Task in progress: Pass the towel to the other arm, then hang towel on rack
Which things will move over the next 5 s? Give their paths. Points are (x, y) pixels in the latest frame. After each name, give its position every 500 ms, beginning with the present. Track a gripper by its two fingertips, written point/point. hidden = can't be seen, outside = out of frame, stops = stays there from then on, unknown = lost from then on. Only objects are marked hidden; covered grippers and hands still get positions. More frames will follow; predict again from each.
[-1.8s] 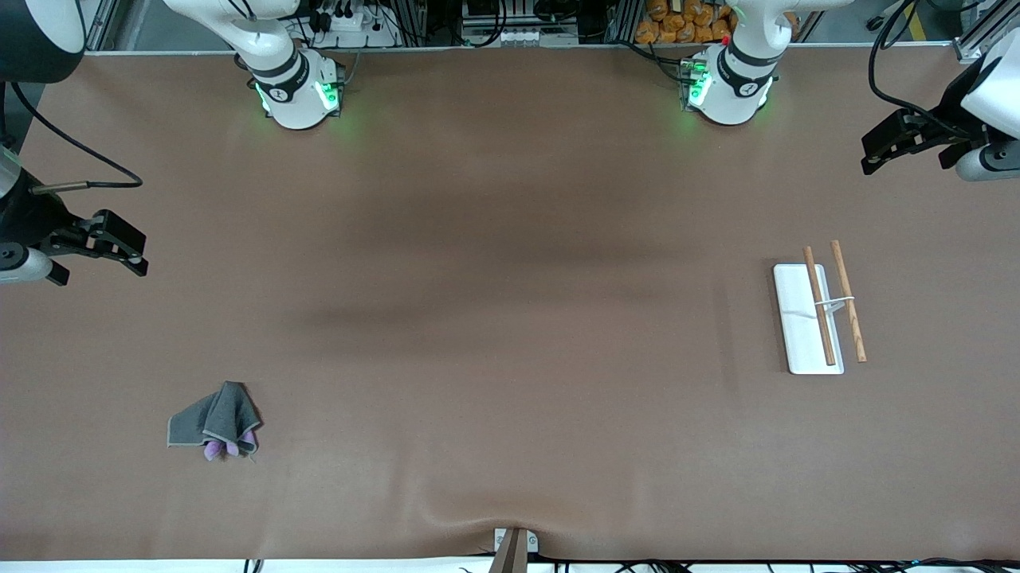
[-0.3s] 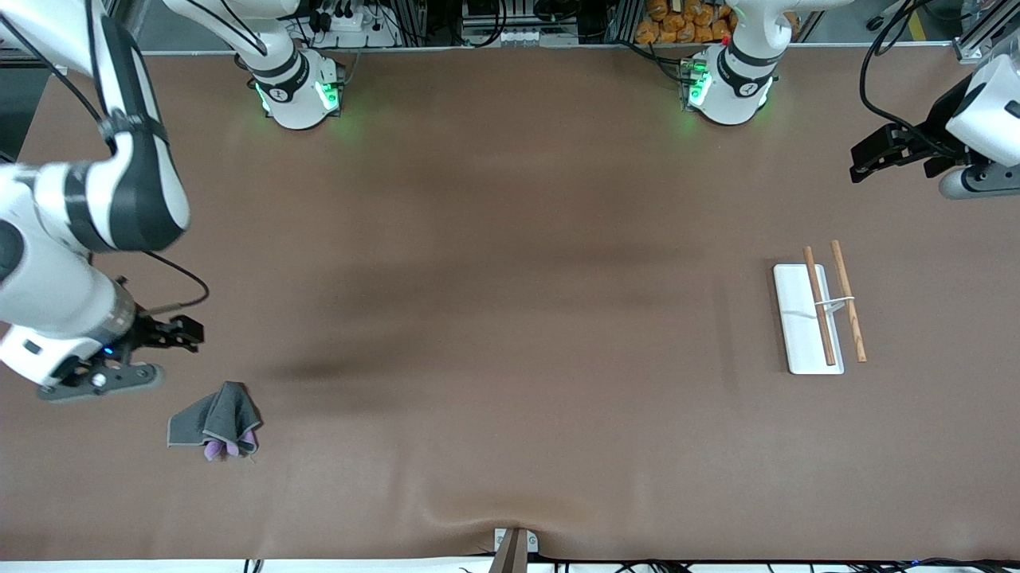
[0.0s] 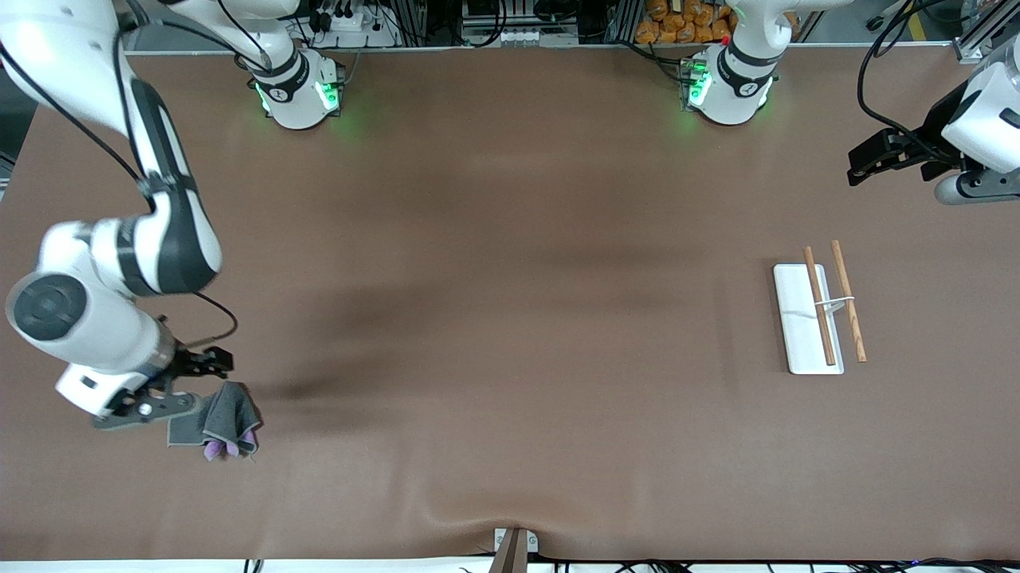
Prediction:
grey and purple towel: (218, 422) (218, 422) (218, 422) (219, 422) (222, 422) (227, 416) (233, 407) (285, 393) (367, 376) (449, 360) (537, 350)
robot's left gripper: (852, 180)/(919, 175) (850, 182)/(916, 177) (849, 182)/(916, 177) (848, 184)/(914, 180) (839, 209)/(903, 205) (831, 218)/(896, 214) (829, 217)/(893, 214) (828, 217)/(892, 214) (824, 217)/(888, 215) (795, 232)/(857, 229) (751, 254)/(808, 249)
robot's right gripper: (165, 384)/(220, 373) (198, 407)/(246, 397) (213, 419)/(251, 411) (209, 423)/(246, 416) (197, 425)/(234, 417) (225, 424)/(229, 423) (225, 416)/(227, 416) (265, 387)/(267, 387) (361, 364)/(362, 365) (437, 367)/(438, 369) (532, 363)/(532, 365)

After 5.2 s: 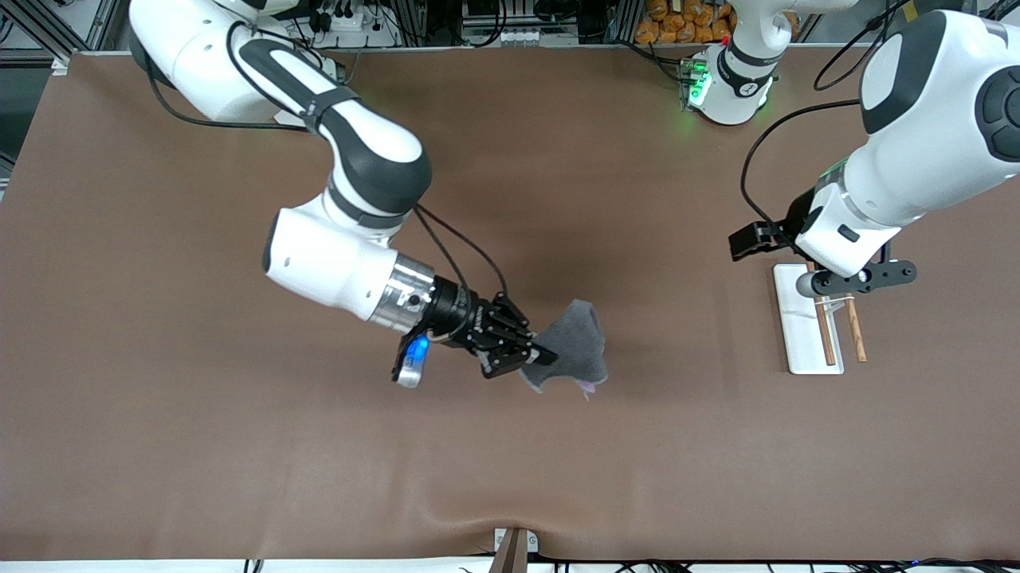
grey and purple towel: (569, 347) (599, 334) (604, 331) (604, 331) (603, 331) (602, 331) (601, 333) (600, 335) (608, 336) (647, 336) (700, 324)
robot's left gripper: (735, 255)/(791, 248) (705, 264)/(755, 254) (690, 296)/(730, 279) (666, 341)/(686, 309) (635, 359)/(644, 318) (617, 375)/(618, 328) (597, 372)/(598, 327) (595, 359)/(595, 348) (608, 361)/(608, 360) (664, 356)/(664, 355) (718, 325)/(719, 324)
robot's right gripper: (554, 356)/(554, 358) (586, 340)/(586, 343) (590, 337)/(590, 339) (589, 338)/(589, 340) (589, 338)/(589, 340) (588, 339)/(588, 341) (587, 340)/(587, 342) (586, 341)/(586, 343) (584, 342)/(584, 348) (566, 329)/(566, 374) (515, 363)/(524, 404)

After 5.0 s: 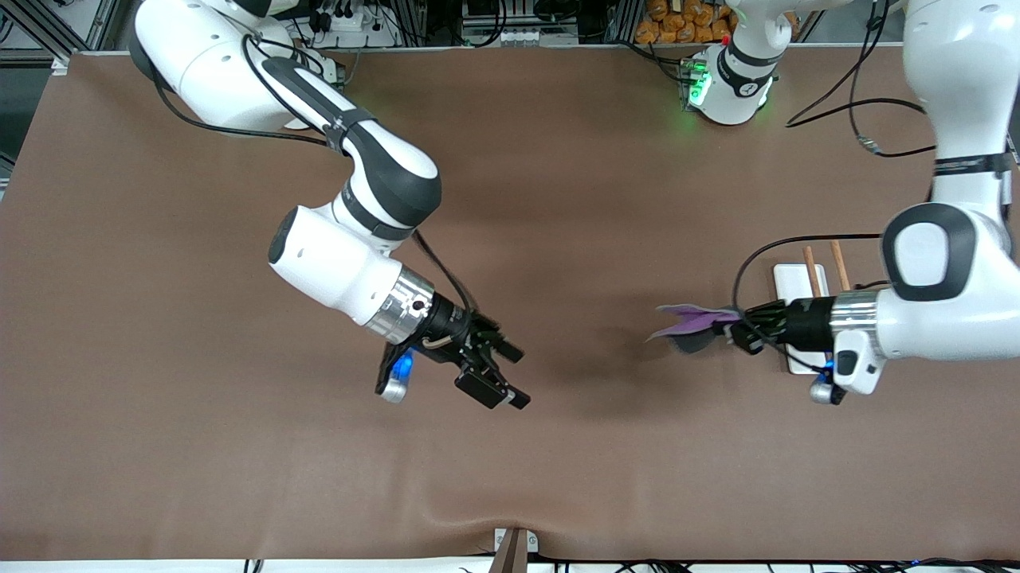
grey and purple towel: (695, 326) (758, 304) (813, 298) (828, 293) (835, 293) (837, 293) (837, 293) (831, 294) stops
robot's left gripper: (712, 328)/(713, 327) (772, 297)/(774, 296) (834, 290)/(835, 290) (867, 287)/(869, 287) (881, 294)/(882, 294) (883, 297)/(884, 297) (885, 300)/(886, 300) (878, 299)/(891, 303) (897, 298)/(926, 307) (906, 295)/(948, 302) (878, 275)/(937, 279)
robot's right gripper: (521, 360)/(528, 402) (397, 384)/(429, 407) (249, 368)/(293, 378) (106, 328)/(168, 323) (80, 281)/(150, 276) (82, 282)/(152, 277) (88, 283)/(160, 279) (64, 285)/(131, 290) (62, 255)/(128, 260) (80, 253)/(147, 255) (69, 249)/(134, 253)

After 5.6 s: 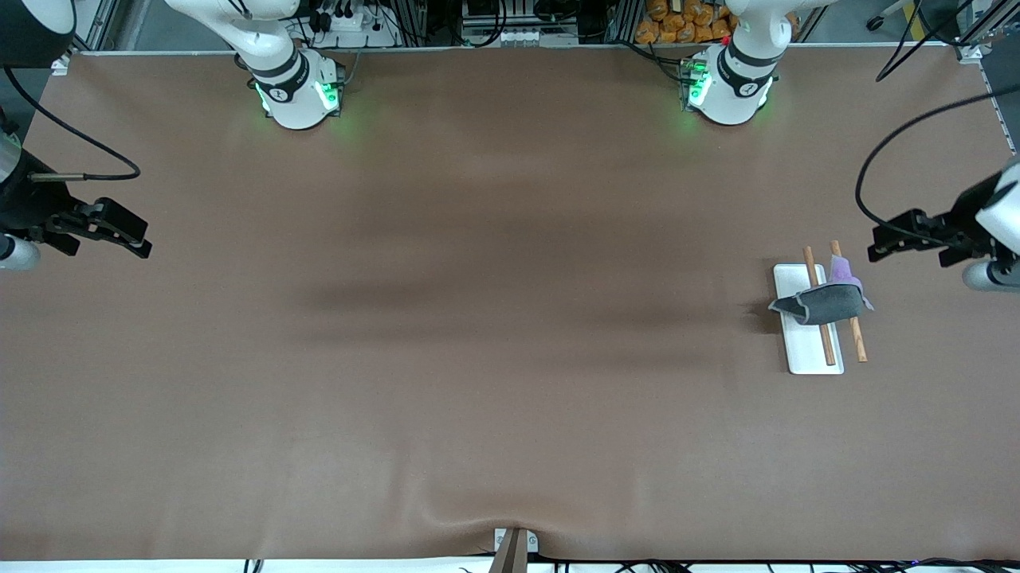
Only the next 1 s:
robot's left gripper: (872, 255)/(937, 259) (847, 215)/(914, 213) (852, 205)/(919, 203)

